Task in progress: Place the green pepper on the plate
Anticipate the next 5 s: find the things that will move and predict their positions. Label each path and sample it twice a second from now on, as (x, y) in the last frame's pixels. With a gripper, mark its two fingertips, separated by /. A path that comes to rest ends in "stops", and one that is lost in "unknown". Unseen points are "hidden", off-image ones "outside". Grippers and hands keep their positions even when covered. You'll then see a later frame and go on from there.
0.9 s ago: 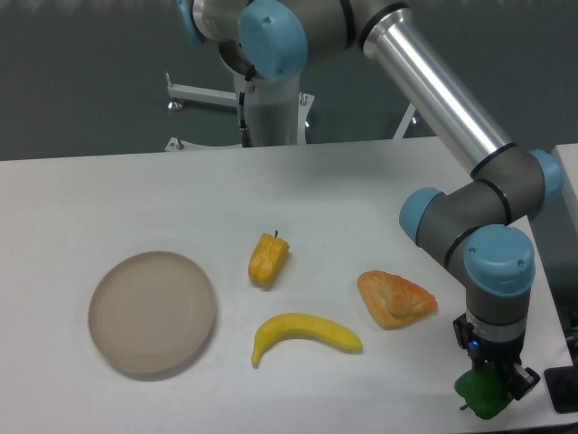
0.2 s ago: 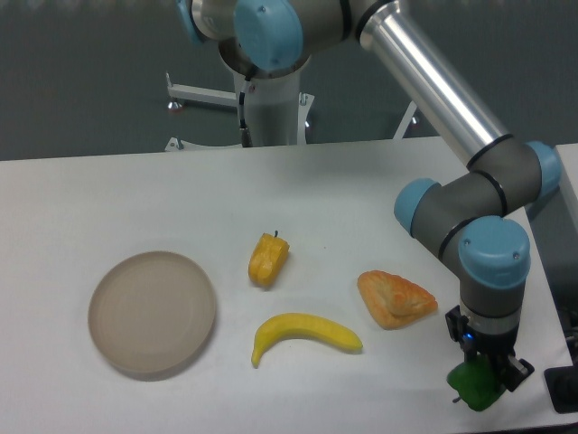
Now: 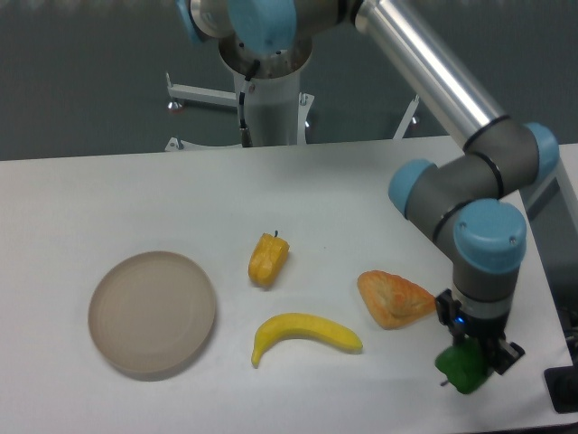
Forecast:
green bell pepper: (464, 367) (364, 329) (237, 315) (173, 320) (149, 313) (141, 307) (144, 312) (144, 314) (146, 312) stops
gripper: (486, 368)/(467, 351) (382, 327)/(363, 313) (255, 310)/(235, 299) (181, 321)/(162, 312) (152, 308)/(137, 296) (156, 303)/(141, 291) (158, 311)/(143, 299) (157, 311)/(143, 298) (159, 313)/(141, 297) (180, 316)/(143, 286) (233, 316)/(190, 290)

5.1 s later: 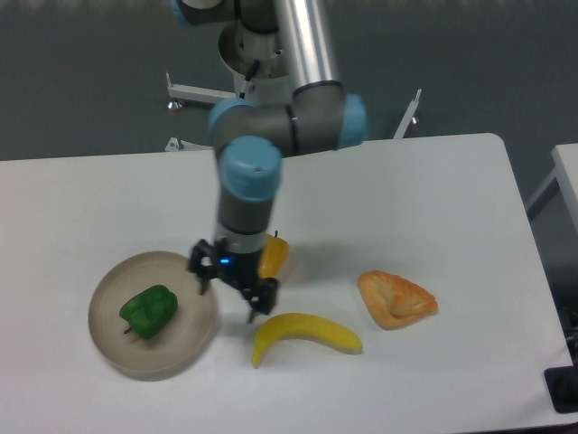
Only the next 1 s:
gripper: (245, 317)/(201, 292) (377, 307)/(329, 284) (438, 294)/(391, 270)

